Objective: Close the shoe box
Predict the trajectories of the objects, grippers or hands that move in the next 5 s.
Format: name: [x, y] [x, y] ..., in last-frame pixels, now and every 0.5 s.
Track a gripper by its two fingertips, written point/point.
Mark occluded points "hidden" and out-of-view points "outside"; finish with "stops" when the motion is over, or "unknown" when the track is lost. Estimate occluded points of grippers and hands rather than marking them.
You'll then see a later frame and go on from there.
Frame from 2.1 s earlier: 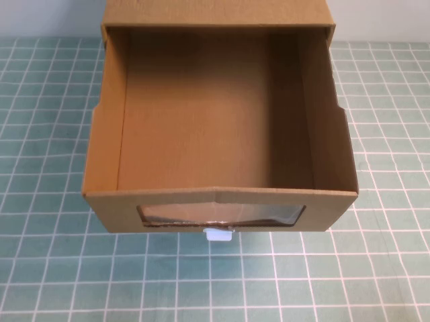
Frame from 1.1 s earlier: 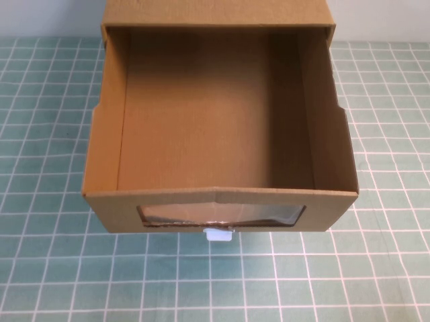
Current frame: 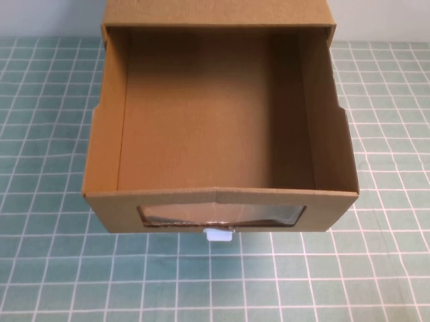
left gripper: outside [17, 68]/[17, 80] [64, 14]/[61, 18] [151, 3]/[148, 9] [169, 3]/[167, 11] stops
right gripper: outside outside outside outside outside outside outside [409, 240]/[410, 254] [347, 284]/[352, 301] [256, 221]/[260, 235] [249, 202]/[252, 216]

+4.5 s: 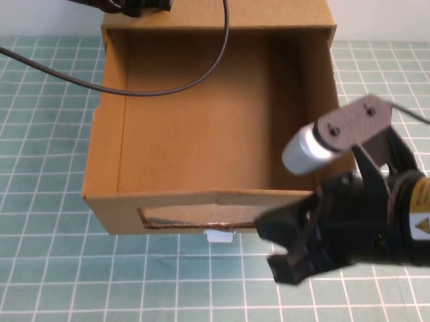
cardboard shoe box drawer: [220, 129] [222, 128] [225, 126] [225, 126] [225, 123] [223, 106] [222, 90] [221, 88] [222, 87] [219, 80] [216, 72]
left gripper: [170, 2]/[168, 9] [170, 2]/[168, 9] [170, 2]/[168, 9] [170, 2]/[168, 9] [170, 2]/[168, 9] [170, 2]/[168, 9] [171, 2]/[169, 9] [172, 5]/[169, 12] [174, 9]/[171, 17] stops
right gripper: [256, 221]/[260, 235] [249, 202]/[252, 216] [241, 182]/[245, 196] [231, 202]/[236, 216] [221, 193]/[225, 205] [221, 143]/[224, 157] [232, 96]/[234, 110] [224, 87]/[226, 100] [222, 74]/[224, 87] [221, 54]/[222, 67] [205, 46]/[206, 59]

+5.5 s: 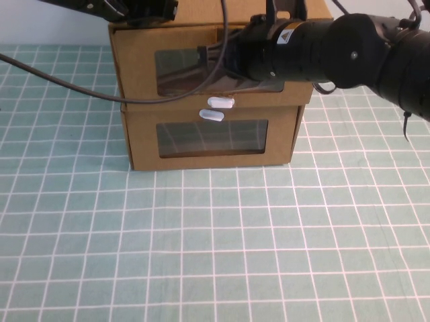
cardboard shoe box drawer: [218, 66] [218, 66] [220, 60] [219, 57] [219, 54] [218, 50] stops
left gripper: [176, 9]/[173, 18] [175, 9]/[171, 18] [175, 7]/[171, 16] [168, 1]/[165, 4] outside outside outside outside outside outside outside
right gripper: [208, 48]/[208, 60] [211, 35]/[212, 47] [212, 34]/[213, 46] [208, 39]/[209, 51] outside outside outside [419, 299]/[427, 312] outside outside outside

